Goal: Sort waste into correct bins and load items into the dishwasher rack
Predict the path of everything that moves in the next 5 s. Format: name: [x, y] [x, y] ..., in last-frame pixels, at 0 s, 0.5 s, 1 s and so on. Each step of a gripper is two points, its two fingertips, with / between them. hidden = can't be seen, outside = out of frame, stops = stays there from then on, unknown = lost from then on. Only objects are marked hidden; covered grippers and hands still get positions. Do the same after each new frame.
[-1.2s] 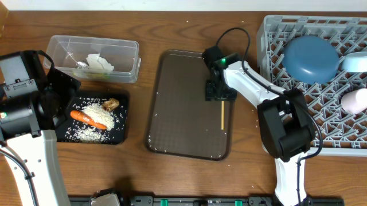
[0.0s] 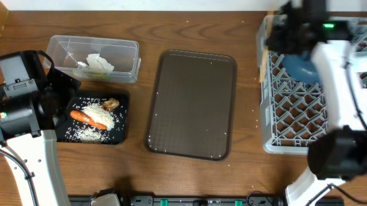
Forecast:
wooden chopstick: [266, 46] [282, 45] [273, 63] [271, 68] stops
robot's right gripper: [270, 41]/[270, 41] [283, 45]/[283, 45] [269, 51]/[292, 55] [274, 53]/[302, 59] [268, 92]/[299, 98] [272, 112]/[303, 121] [270, 120]/[301, 129] [270, 107]/[299, 113] [264, 114]/[292, 113] [268, 117]/[297, 115] [269, 117]/[300, 116]

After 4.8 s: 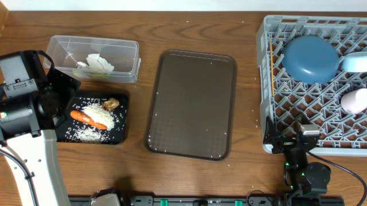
robot's left gripper: [48, 113]/[67, 83] [48, 113]/[67, 83] [48, 114]/[67, 83] [54, 109]/[79, 83] [85, 110]/[113, 98] [99, 115]/[126, 110] [101, 120]/[129, 116] [99, 117]/[128, 115] stops

